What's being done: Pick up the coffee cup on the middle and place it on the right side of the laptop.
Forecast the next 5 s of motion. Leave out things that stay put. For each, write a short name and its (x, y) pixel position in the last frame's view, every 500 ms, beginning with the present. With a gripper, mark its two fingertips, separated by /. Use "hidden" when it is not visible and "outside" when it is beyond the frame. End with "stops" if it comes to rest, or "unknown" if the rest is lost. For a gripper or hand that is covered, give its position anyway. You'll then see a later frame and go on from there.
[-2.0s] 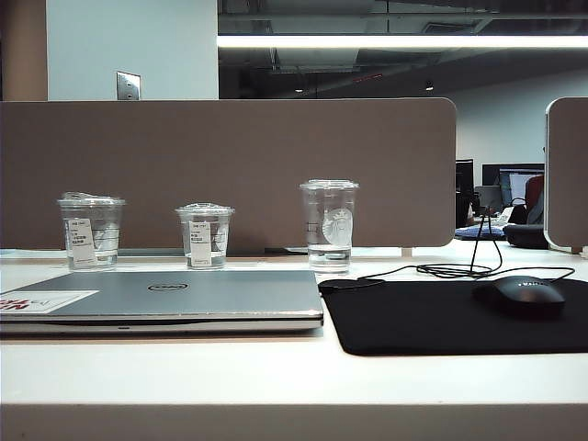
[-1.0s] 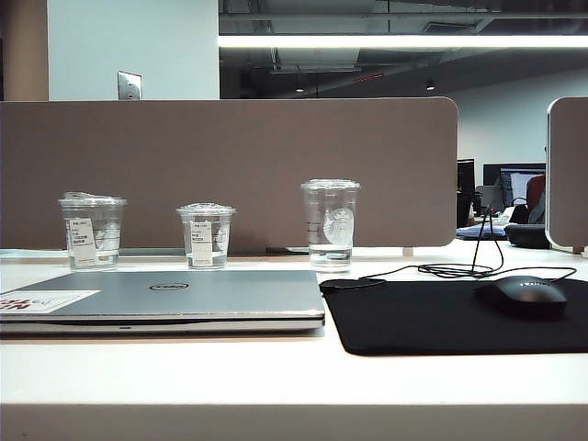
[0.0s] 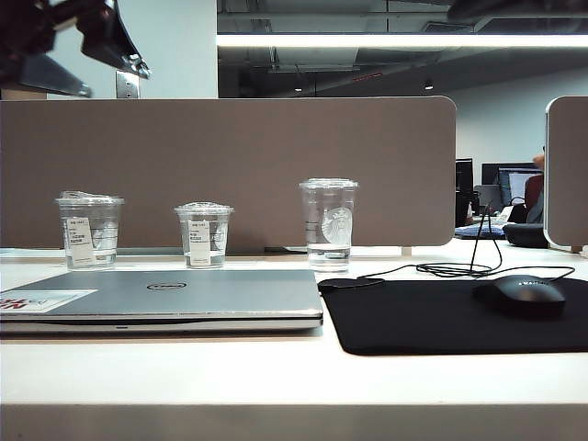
small clear lidded plastic cup with white label: (205, 235) (205, 235) (205, 235) (205, 235) (206, 235) (208, 235) (216, 216) (245, 142) (336, 90) (394, 142) (393, 219)
robot's left gripper: (91, 88)/(146, 71) (142, 198)/(191, 192) (172, 222)/(216, 218) (185, 228)/(227, 224) (191, 237)/(227, 234) (196, 237)/(226, 235) (202, 219)/(232, 216) (231, 142)/(257, 131) (326, 99)/(354, 73) (378, 149)/(421, 129) (370, 227)/(417, 215)
robot's right gripper: (466, 20)/(466, 20) (447, 61)/(447, 61) (423, 89)/(423, 89) (422, 102)/(422, 102) (423, 111)/(423, 111) (423, 112)/(423, 112) (423, 111)/(423, 111) (428, 83)/(428, 83) (461, 6)/(461, 6) outside outside

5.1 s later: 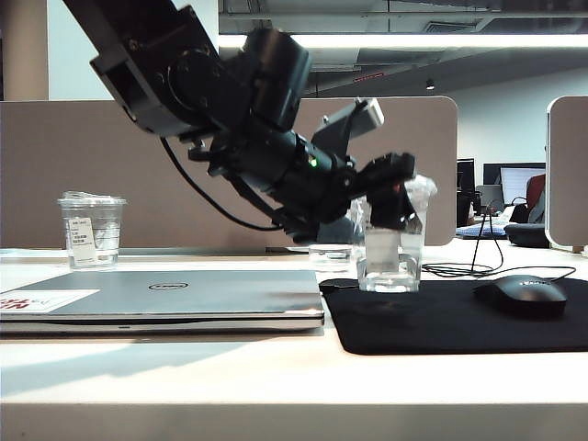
small clear lidded plastic cup with white label: (392, 232) (393, 247) (393, 252) stops
robot's left gripper: (371, 234)/(418, 222) (372, 251)/(424, 241) (351, 270)/(417, 259) (316, 219)/(363, 208) (250, 60)/(251, 59) (140, 27)/(141, 27) outside outside (2, 108)/(3, 108) outside outside

